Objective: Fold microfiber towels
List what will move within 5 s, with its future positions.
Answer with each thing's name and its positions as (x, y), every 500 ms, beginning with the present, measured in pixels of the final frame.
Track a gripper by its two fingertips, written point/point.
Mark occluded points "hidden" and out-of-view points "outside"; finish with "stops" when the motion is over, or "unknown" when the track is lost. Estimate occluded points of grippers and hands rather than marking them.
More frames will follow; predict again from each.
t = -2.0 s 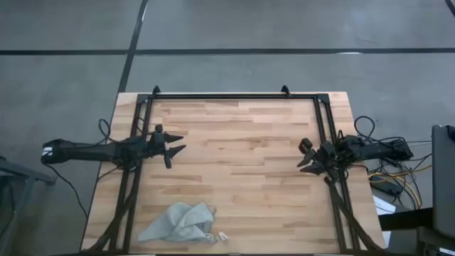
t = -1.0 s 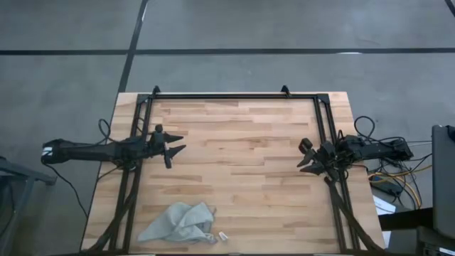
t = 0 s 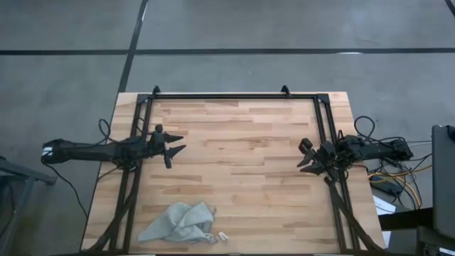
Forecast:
robot's left gripper: (184, 139)/(186, 147) (183, 138)/(186, 146) (183, 139)/(186, 145) (183, 140)/(186, 144) (183, 140)/(186, 144) (183, 140)/(186, 143) (183, 140)/(186, 143) (184, 140)/(186, 143) (183, 130)/(184, 136) (180, 130)/(181, 139) (167, 142)/(167, 150)
robot's right gripper: (299, 170)/(297, 167) (299, 170)/(297, 167) (299, 170)/(297, 167) (299, 170)/(297, 167) (300, 170)/(297, 167) (300, 169)/(297, 167) (296, 162)/(294, 160) (293, 150)/(292, 148) (296, 142)/(295, 140) (289, 137)/(288, 134) (268, 135)/(269, 132)

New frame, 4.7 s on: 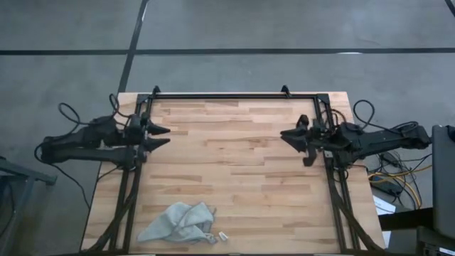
robot's left gripper: (175, 133)/(176, 142) (166, 153)/(165, 160) (163, 168)/(160, 175) (166, 166)/(163, 173) (162, 169)/(160, 176) (164, 170)/(161, 179) (163, 174)/(158, 184) (154, 187)/(145, 195) (156, 193)/(150, 203) (153, 203)/(149, 213) (149, 206)/(146, 217)
robot's right gripper: (279, 137)/(279, 133) (263, 136)/(264, 133) (261, 137)/(262, 134) (255, 140)/(255, 137) (240, 139)/(241, 135) (230, 136)/(231, 132) (234, 136)/(235, 133) stops

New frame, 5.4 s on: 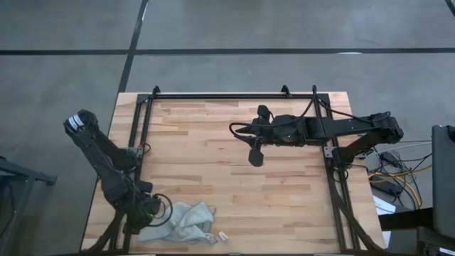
robot's left gripper: (145, 210)/(142, 221) (148, 215)/(146, 226) (149, 220)/(148, 231) (149, 220)/(149, 231) (149, 222)/(149, 233) (142, 231)/(140, 242) (139, 242)/(136, 254) (140, 236)/(138, 247) (140, 235)/(139, 244) (141, 234)/(140, 242) (140, 233)/(140, 238)

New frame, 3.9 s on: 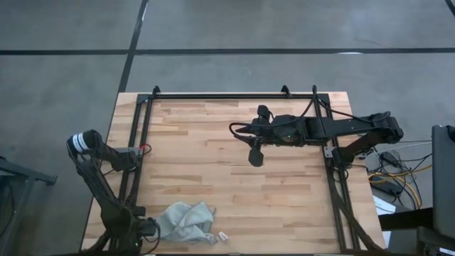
robot's left gripper: (140, 235)/(139, 244) (141, 234)/(139, 243) (141, 232)/(140, 239) (138, 236)/(138, 236) (140, 234)/(140, 234) stops

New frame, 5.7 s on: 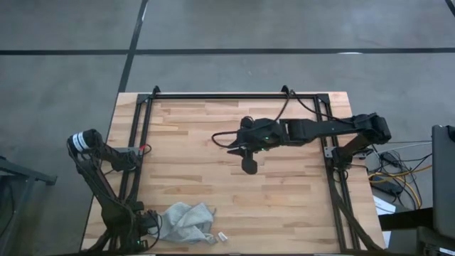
robot's left gripper: (142, 233)/(142, 233) (142, 233)/(142, 233) (142, 233)/(142, 234) (142, 234)/(142, 234) (142, 234)/(142, 234) (142, 234)/(142, 234) (142, 234)/(142, 234) (142, 234)/(142, 234) (142, 234)/(142, 234) (144, 234)/(144, 234) (152, 230)/(152, 230)
robot's right gripper: (228, 153)/(228, 149) (225, 164)/(225, 162) (214, 171)/(213, 169) (207, 181)/(206, 179) (205, 184)/(205, 182) (203, 184)/(202, 179) (202, 187)/(202, 181) (204, 195)/(203, 190) (199, 195)/(198, 190) (200, 175)/(199, 168) (210, 157)/(210, 150)

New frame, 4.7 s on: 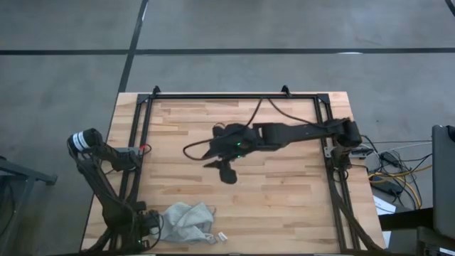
gray microfiber towel: (181, 224) (183, 224) (186, 223) (195, 223) (205, 219) (214, 214) (218, 212) stops
robot's left gripper: (147, 233)/(147, 233) (155, 229)/(155, 229) (165, 222)/(165, 222) (171, 228)/(171, 228) (186, 214)/(186, 214) (202, 197)/(202, 197) (206, 186)/(206, 186) (208, 178)/(208, 178) stops
robot's right gripper: (205, 165)/(204, 158) (211, 156)/(211, 148) (218, 141)/(219, 133) (222, 140)/(223, 132) (230, 134)/(231, 126) (236, 136)/(237, 128) (243, 146)/(245, 140) (243, 159)/(245, 154) (245, 177)/(246, 172) (243, 190)/(245, 186) (242, 196)/(244, 193)

